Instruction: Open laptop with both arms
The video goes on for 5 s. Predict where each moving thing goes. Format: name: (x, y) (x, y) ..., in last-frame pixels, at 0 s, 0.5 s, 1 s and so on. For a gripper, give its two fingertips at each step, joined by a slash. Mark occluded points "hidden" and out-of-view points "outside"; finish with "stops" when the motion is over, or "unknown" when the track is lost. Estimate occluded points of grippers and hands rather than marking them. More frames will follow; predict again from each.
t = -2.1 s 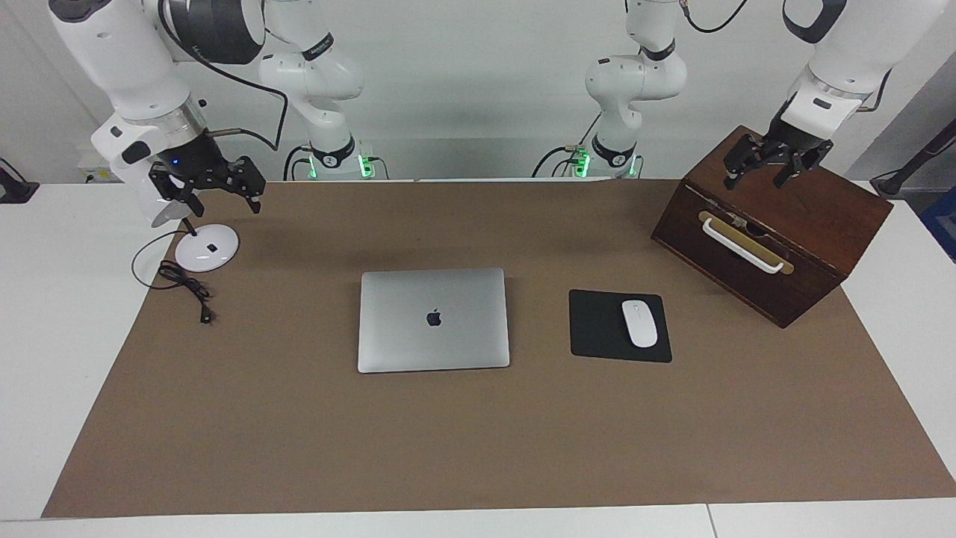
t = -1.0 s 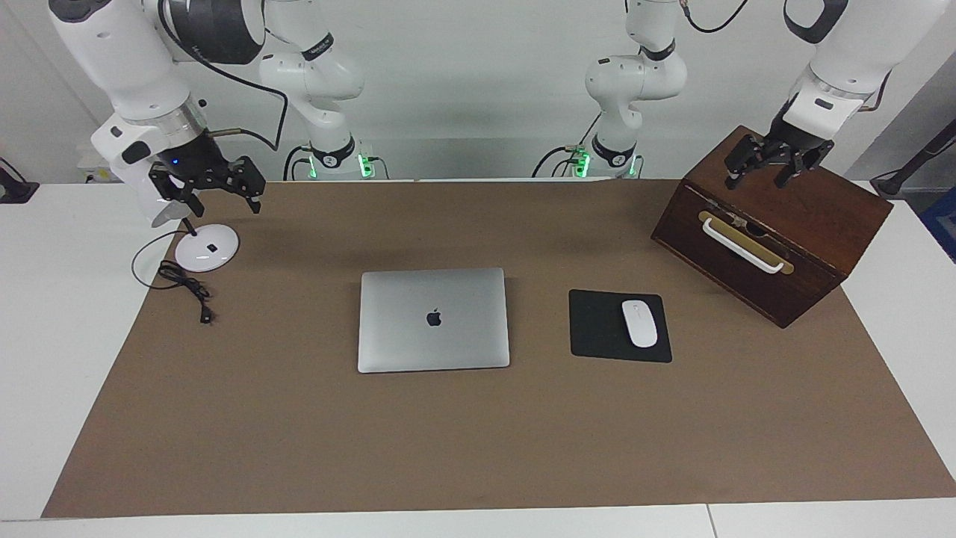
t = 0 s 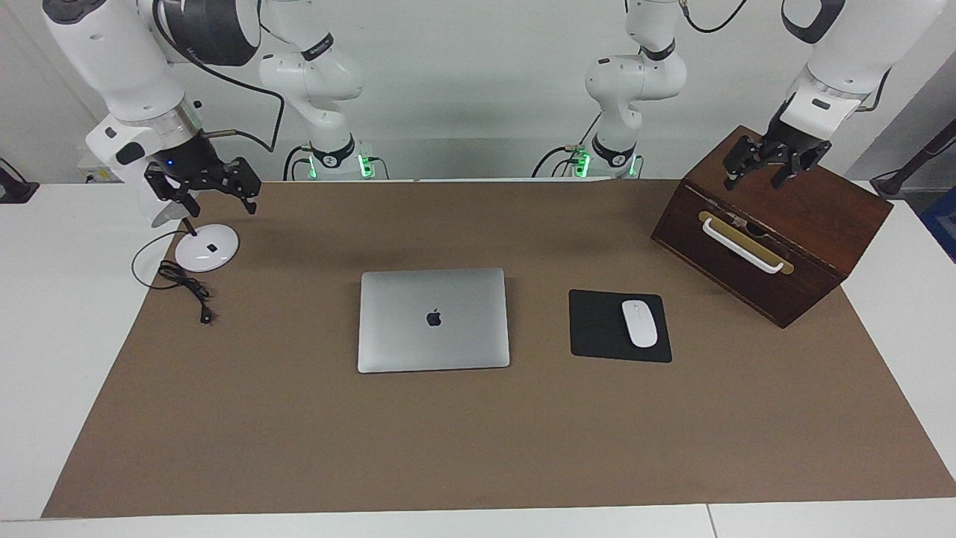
robot's left gripper: (731, 186)/(775, 184) (746, 192)/(761, 191) (763, 197)/(764, 197) (779, 212)/(779, 211) (782, 238)/(782, 238) (733, 252)/(733, 252) (679, 251)/(679, 251) (633, 246)/(634, 247) (593, 246)/(593, 246) (557, 259)/(558, 259) (534, 263)/(534, 263)
robot's right gripper: (199, 214)/(251, 211) (190, 230)/(240, 226) (206, 236)/(238, 233) (208, 236)/(257, 233) (243, 243)/(287, 242) (285, 240)/(324, 241) (325, 237)/(361, 239) (366, 236)/(399, 238) (388, 235)/(414, 237) (409, 241)/(432, 241) (416, 245)/(438, 244)

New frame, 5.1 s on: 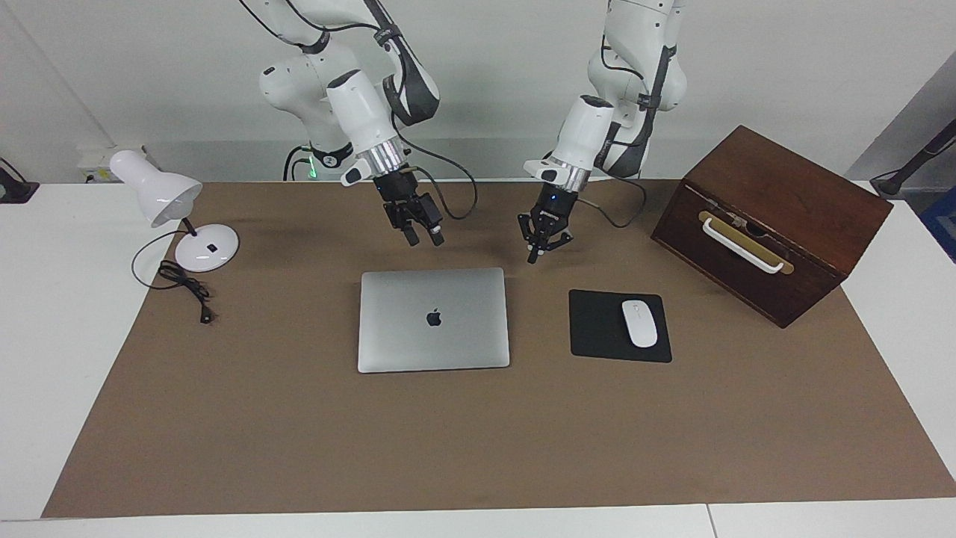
robot's left gripper: (531, 264)/(531, 264) (517, 269)/(517, 269) (514, 272)/(514, 273) (504, 276)/(504, 277) (499, 283)/(499, 283) (495, 289)/(495, 289) stops
robot's right gripper: (416, 245)/(439, 245) (415, 248)/(436, 248) (423, 252)/(442, 254) (425, 253)/(445, 256) (428, 257)/(448, 261) (430, 260)/(450, 264) (434, 266)/(455, 271) (437, 271)/(458, 276) (436, 274)/(456, 279) stops

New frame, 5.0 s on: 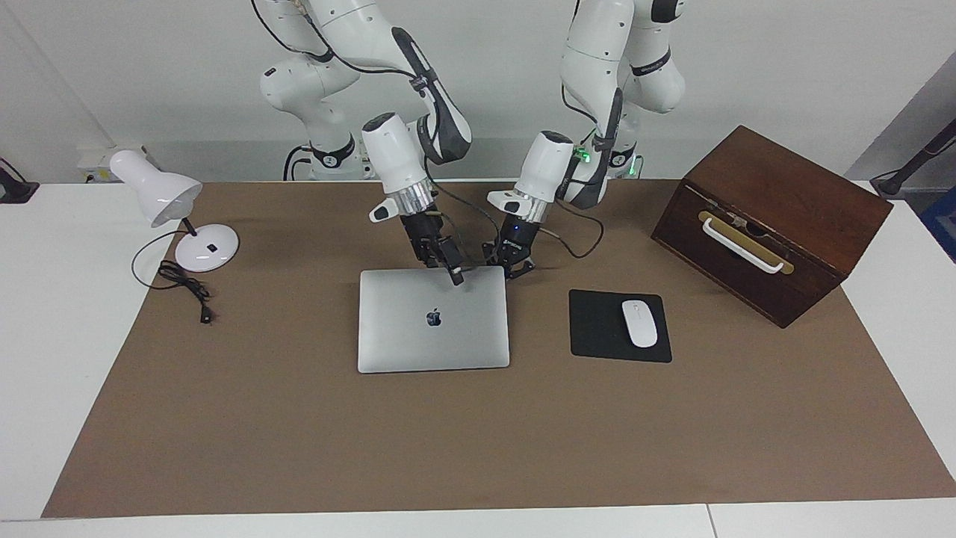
robot's right gripper: (438, 278)/(458, 284) (438, 278)/(458, 284) (447, 286)/(468, 292) (454, 290)/(475, 297) (463, 295)/(484, 303) (468, 296)/(490, 306) (447, 307)/(473, 321) (428, 316)/(457, 331) (416, 322)/(447, 338) (409, 326)/(441, 341) (406, 326)/(438, 341)

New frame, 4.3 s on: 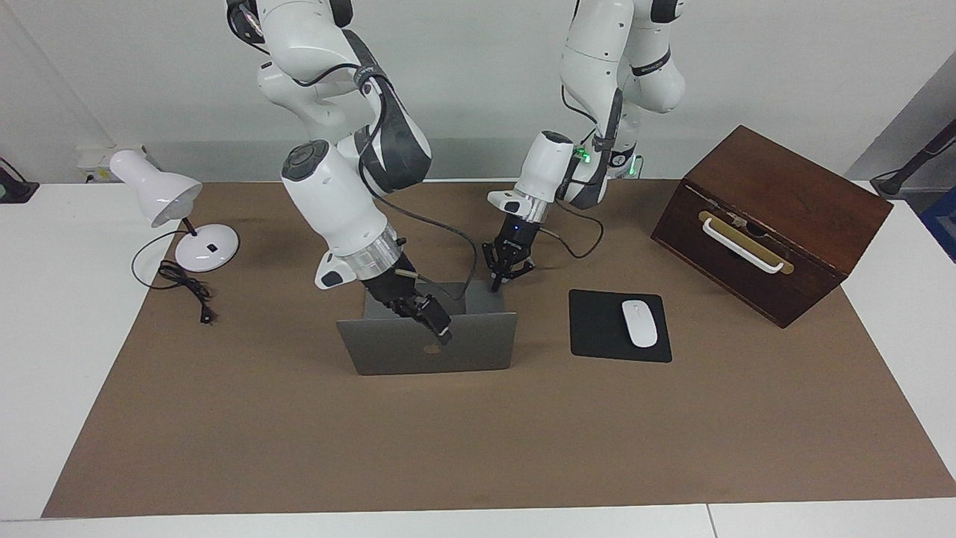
robot's left gripper: (494, 292)/(495, 292) (494, 292)/(495, 292) (494, 292)/(495, 292) (494, 292)/(495, 292) (497, 293)/(497, 293) (504, 297)/(504, 297) (510, 280)/(510, 280) (533, 273)/(534, 274) (587, 254)/(588, 254) (654, 225)/(655, 225) (732, 208)/(733, 208)
robot's right gripper: (413, 325)/(444, 340) (407, 327)/(438, 342) (410, 322)/(443, 336) (378, 301)/(416, 311) (312, 287)/(359, 288) (237, 282)/(289, 279) (189, 273)/(243, 272) (181, 259)/(235, 260) (186, 255)/(238, 257) stops

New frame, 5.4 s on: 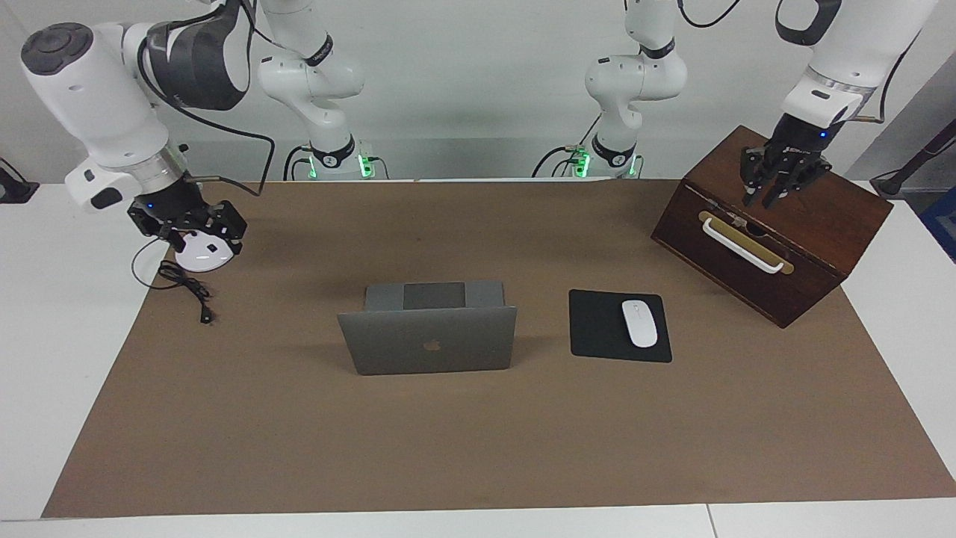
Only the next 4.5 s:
robot's left gripper: (749, 203)/(765, 205) (756, 199)/(807, 203) (759, 215)/(809, 218) (757, 210)/(807, 214) (763, 195)/(814, 199) (762, 199)/(809, 196) (761, 199)/(809, 197) (763, 199)/(812, 196) (752, 193)/(799, 191) (752, 192)/(799, 190)

